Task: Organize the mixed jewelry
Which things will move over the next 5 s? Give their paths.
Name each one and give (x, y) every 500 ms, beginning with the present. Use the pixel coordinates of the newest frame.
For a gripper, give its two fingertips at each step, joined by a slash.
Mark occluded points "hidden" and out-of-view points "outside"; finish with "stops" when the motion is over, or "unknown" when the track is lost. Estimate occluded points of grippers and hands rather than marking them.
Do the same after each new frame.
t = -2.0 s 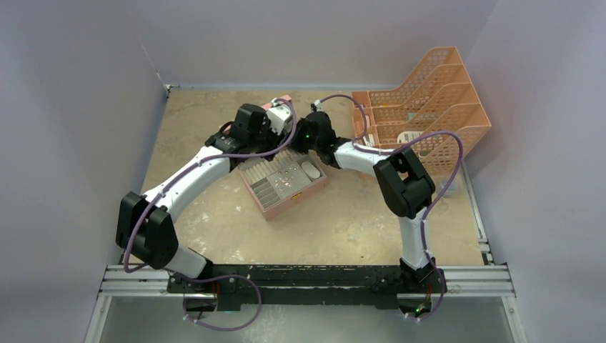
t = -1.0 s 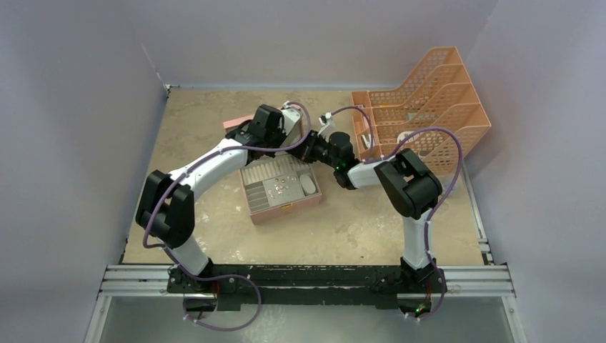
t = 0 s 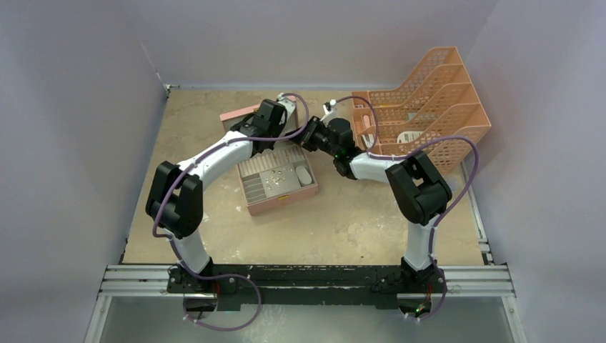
pink jewelry box: (269, 158) (269, 158) (266, 157) (264, 156) (260, 152) (256, 149) stops
robot's left gripper: (263, 136)/(264, 137) (263, 137)/(265, 138) (260, 137)/(262, 138) (260, 137)/(262, 138) (259, 133)/(262, 135) (255, 130)/(258, 131) (253, 124)/(258, 125) (244, 119)/(253, 122) (254, 130)/(259, 134) (252, 134)/(256, 137) (248, 132)/(249, 133)
robot's right gripper: (286, 134)/(288, 135) (283, 122)/(287, 126) (282, 131)/(287, 136) (277, 127)/(282, 131) (272, 123)/(277, 127) (270, 128)/(275, 132) (264, 118)/(269, 122) (262, 119)/(267, 123) (258, 123)/(259, 124) stops

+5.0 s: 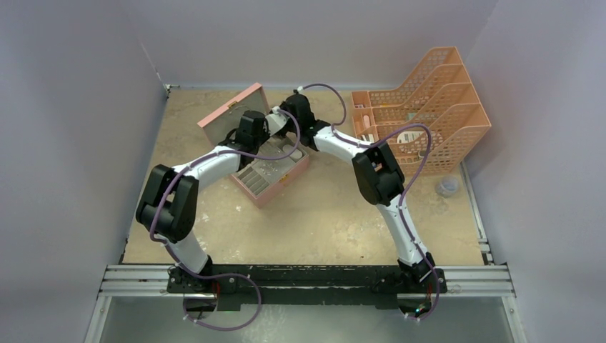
robot's left gripper: (248, 132)/(249, 133) (250, 133)/(251, 134) (249, 127)/(250, 128) (250, 130)/(251, 131) (248, 131)/(252, 133) (246, 132)/(254, 136) (241, 127)/(252, 131) (240, 126)/(251, 130) (240, 123)/(253, 126) (249, 124)/(261, 127) (217, 74)/(239, 77)
robot's right gripper: (259, 125)/(259, 125) (261, 126)/(261, 126) (263, 128)/(263, 128) (261, 127)/(261, 127) (261, 127)/(261, 127) (260, 128)/(260, 128) (253, 118)/(253, 118) (257, 120)/(260, 122) (261, 116)/(265, 119) (267, 110)/(271, 113) (285, 96)/(298, 102)

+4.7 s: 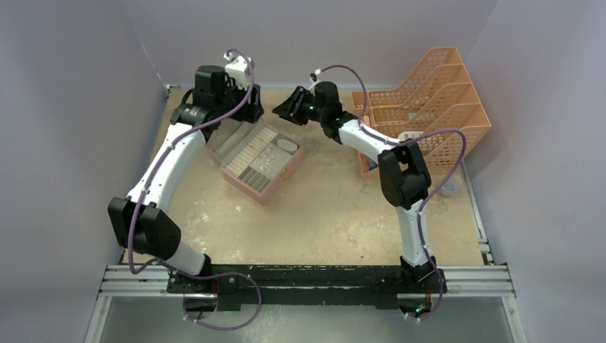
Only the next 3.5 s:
pink jewelry box: (249, 144) (249, 144) (252, 147) (260, 156) (262, 161) stops
robot's left gripper: (246, 105)/(263, 111) (214, 83)/(233, 84) (236, 96)/(249, 97) (253, 118)/(261, 118) (260, 146)/(271, 144) (263, 166)/(275, 165) (265, 168)/(277, 168) (260, 159)/(276, 159)
robot's right gripper: (275, 110)/(281, 114) (288, 91)/(304, 96) (292, 98)/(307, 103) (301, 106)/(316, 112) (298, 119)/(313, 121) (296, 141)/(310, 140) (299, 142)/(309, 142) (309, 126)/(324, 127)

